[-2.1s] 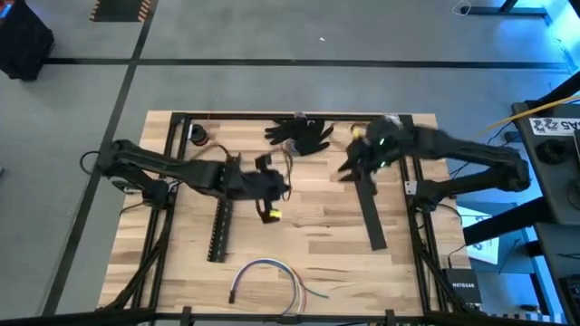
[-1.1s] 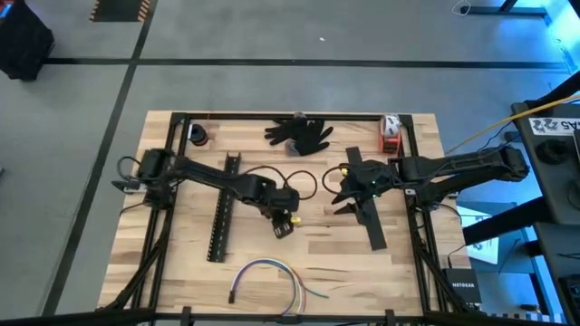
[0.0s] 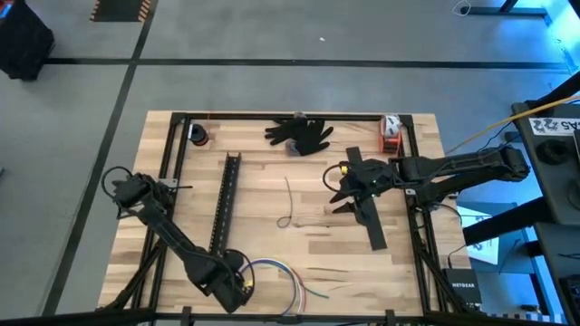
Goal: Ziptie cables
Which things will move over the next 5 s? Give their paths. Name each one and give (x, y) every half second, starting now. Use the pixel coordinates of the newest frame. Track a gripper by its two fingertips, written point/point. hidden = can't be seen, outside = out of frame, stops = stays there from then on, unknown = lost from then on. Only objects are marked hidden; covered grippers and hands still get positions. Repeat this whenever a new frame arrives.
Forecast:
multicolored cable bundle: (277, 282) (277, 282) (277, 282) (295, 269) (309, 254) (314, 240) (316, 235) (320, 230) (333, 224) (338, 224) (342, 224)
robot's left gripper: (230, 283)/(236, 287) (231, 282)/(237, 286) (235, 280)/(236, 280) (268, 255)/(268, 255) (289, 223)/(289, 224) (295, 211)/(295, 212) (298, 211)/(298, 211) (297, 207)/(299, 212) (287, 205)/(290, 213) (287, 210)/(291, 215) (290, 214)/(291, 217)
robot's right gripper: (333, 212)/(331, 204) (333, 211)/(331, 203) (333, 211)/(331, 202) (333, 208)/(331, 199) (337, 218)/(335, 208) (313, 219)/(311, 203) (303, 216)/(302, 202) (312, 208)/(312, 207) (334, 205)/(334, 205) (336, 209)/(336, 209) (336, 209)/(336, 209)

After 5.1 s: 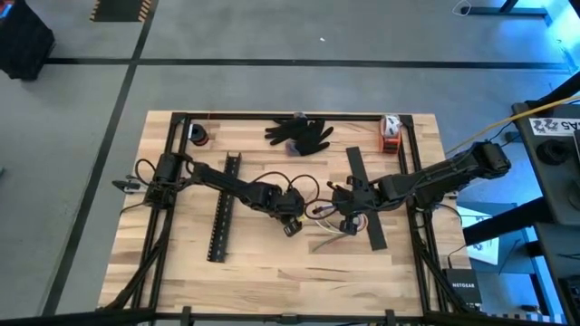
multicolored cable bundle: (343, 224) (344, 215) (339, 209) (333, 205) (332, 204) (333, 208) (329, 216) (324, 221) stops
black zip tie: (287, 206) (314, 183) (322, 173) (326, 168) (338, 165) (316, 174) (298, 189) (294, 197) (294, 199) (293, 203) (293, 205)
robot's left gripper: (291, 215)/(291, 216) (310, 198)/(310, 198) (320, 181)/(320, 181) (323, 175)/(323, 175) (330, 180)/(330, 180) (334, 188)/(334, 188) (318, 199)/(318, 199) (307, 202)/(307, 203) (298, 214)/(299, 217) (300, 219)/(302, 226) (306, 221)/(307, 223)
robot's right gripper: (336, 209)/(336, 209) (344, 198)/(344, 197) (339, 186)/(339, 186) (326, 189)/(326, 189) (323, 188)/(323, 188) (320, 195)/(320, 195) (319, 202)/(319, 202) (311, 212)/(311, 209) stops

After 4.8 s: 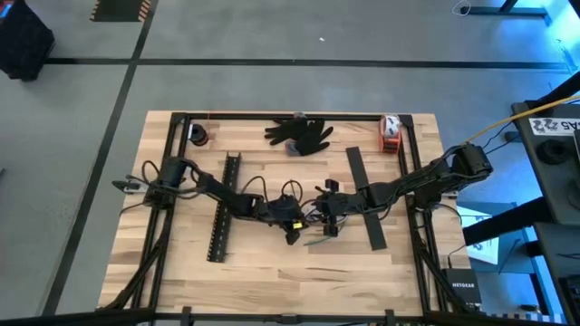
robot's left gripper: (305, 219)/(308, 227) (297, 218)/(298, 220) (296, 217)/(296, 219) (296, 218)/(297, 221) (295, 217)/(296, 220) (286, 223)/(287, 226) (288, 224)/(288, 226) (287, 225)/(287, 228) (286, 224)/(287, 227) (277, 206)/(280, 216) (288, 202)/(294, 207)
robot's right gripper: (311, 215)/(312, 206) (312, 208)/(313, 199) (298, 210)/(300, 206) (290, 209)/(293, 207) (288, 205)/(288, 205) (296, 198)/(296, 198) (299, 206)/(300, 201) (301, 210)/(299, 202) (300, 196)/(300, 196) (298, 191)/(298, 191) (297, 188)/(297, 188)

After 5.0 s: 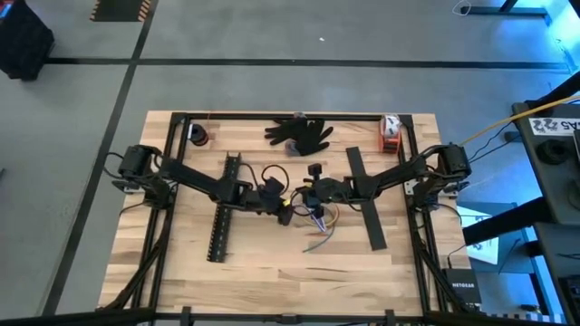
black zip tie: (294, 205) (293, 204) (291, 200) (287, 204) (292, 197) (298, 181) (298, 175) stops
robot's left gripper: (288, 202)/(294, 207) (289, 201)/(292, 204) (290, 210)/(290, 210) (282, 225)/(282, 225) (288, 216)/(288, 216) (300, 200)/(300, 200) (301, 190)/(301, 190) stops
robot's right gripper: (297, 188)/(297, 188) (297, 188)/(297, 188) (294, 181)/(294, 181) (304, 146)/(304, 146) (309, 179)/(310, 177) (304, 202)/(304, 196) (301, 195)/(303, 190) (294, 194)/(297, 190) (295, 191)/(299, 187) (295, 189)/(299, 185) (292, 189)/(292, 188)

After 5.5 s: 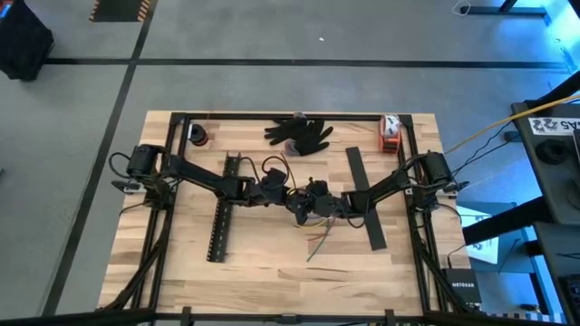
robot's left gripper: (299, 189)/(299, 189) (297, 189)/(299, 190) (297, 194)/(299, 196) (297, 191)/(297, 191) (296, 187)/(298, 189) (297, 187)/(297, 187) (299, 187)/(299, 187) (300, 187)/(300, 187) (301, 186)/(301, 186) (304, 167)/(304, 167) (290, 169)/(292, 171)

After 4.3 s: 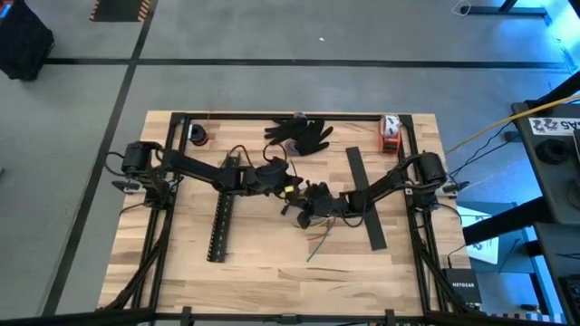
robot's left gripper: (303, 178)/(303, 178) (299, 169)/(299, 169) (276, 184)/(280, 190) (293, 201)/(296, 208) (296, 192)/(300, 198) (302, 189)/(302, 189) (297, 170)/(297, 170) (283, 169)/(286, 175) (289, 181)/(293, 188) (295, 171)/(300, 176) (297, 170)/(302, 176)
robot's right gripper: (296, 204)/(296, 203) (296, 204)/(296, 204) (297, 205)/(297, 205) (296, 205)/(297, 205) (296, 205)/(296, 205) (295, 201)/(295, 201) (296, 201)/(296, 200) (295, 194)/(295, 193) (295, 187)/(295, 186) stops

